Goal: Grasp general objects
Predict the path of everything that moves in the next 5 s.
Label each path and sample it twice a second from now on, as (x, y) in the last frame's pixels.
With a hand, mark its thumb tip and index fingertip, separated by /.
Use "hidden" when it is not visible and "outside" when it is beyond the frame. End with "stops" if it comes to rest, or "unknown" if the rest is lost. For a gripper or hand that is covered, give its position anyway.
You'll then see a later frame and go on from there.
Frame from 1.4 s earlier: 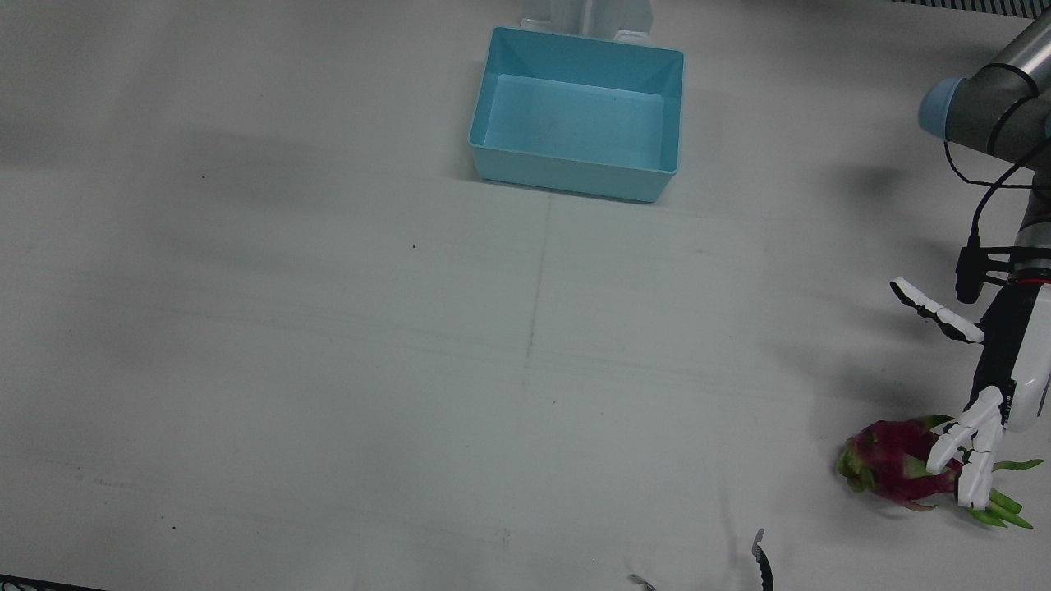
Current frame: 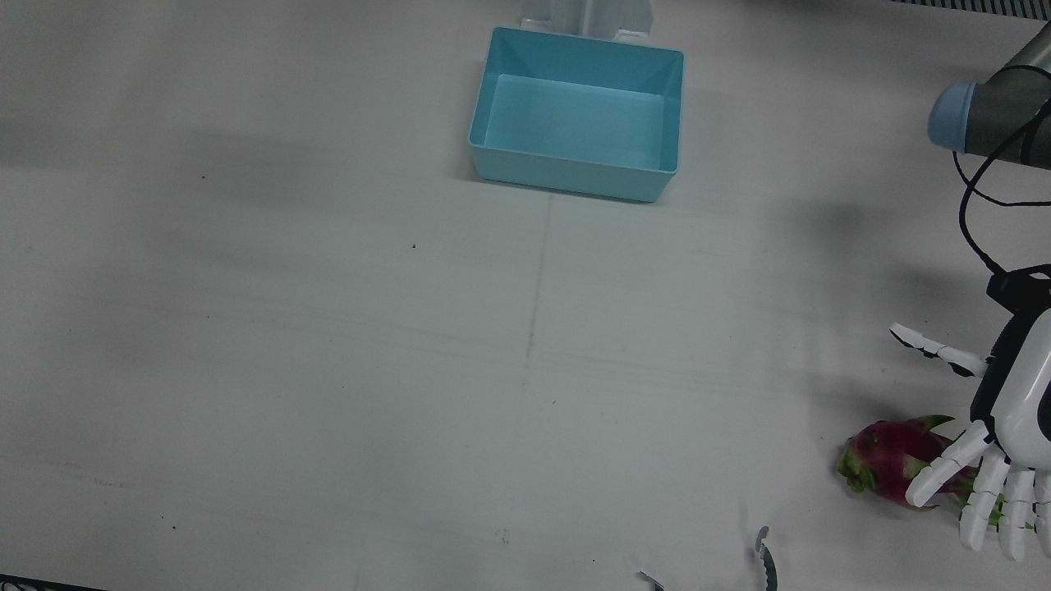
pink dragon fruit: (911, 463) (911, 463) (911, 463) (911, 463) (911, 463) (912, 463) (913, 465) (914, 466) (922, 433) (933, 383) (944, 332)
five-fingered robot hand: (892, 327)/(911, 501) (864, 343)/(878, 503) (845, 354)/(857, 505) (845, 356)/(855, 507) (844, 361)/(852, 510) (843, 369)/(851, 514) (847, 380)/(856, 514) (850, 390)/(862, 514) (865, 370)/(869, 480) (887, 333)/(878, 429) (909, 296)/(887, 378)

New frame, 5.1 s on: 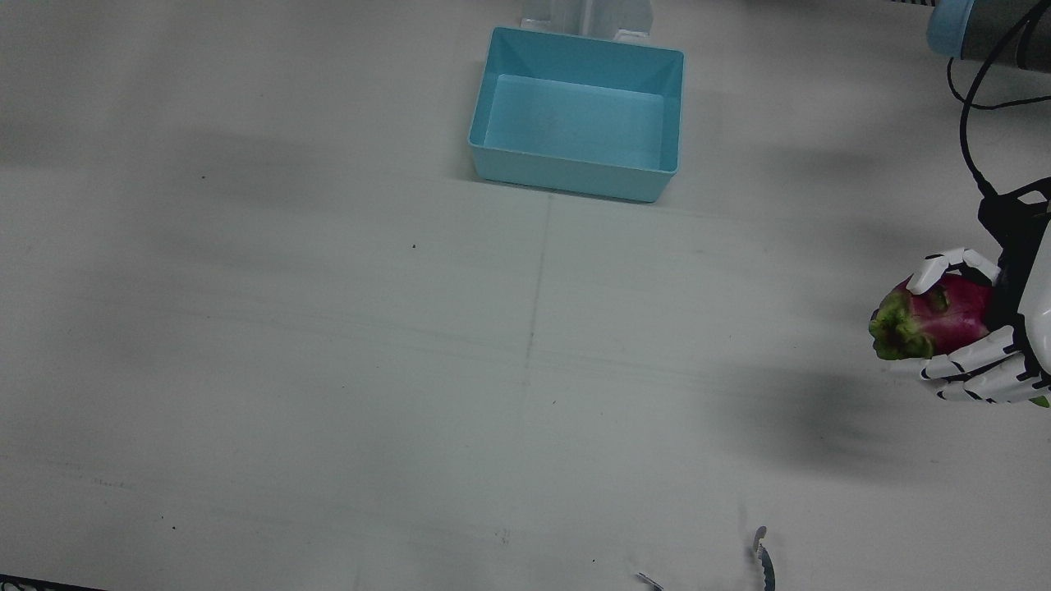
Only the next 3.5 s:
pink dragon fruit: (946, 322) (849, 217) (726, 105) (662, 46) (647, 32) (633, 25) (625, 75) (617, 122)
five-fingered robot hand: (913, 289)/(888, 368) (852, 175)/(782, 242) (736, 64)/(663, 113) (674, 11)/(602, 44) (658, 5)/(588, 23) (645, 0)/(575, 6) (658, 0)/(559, 32) (670, 0)/(544, 56)

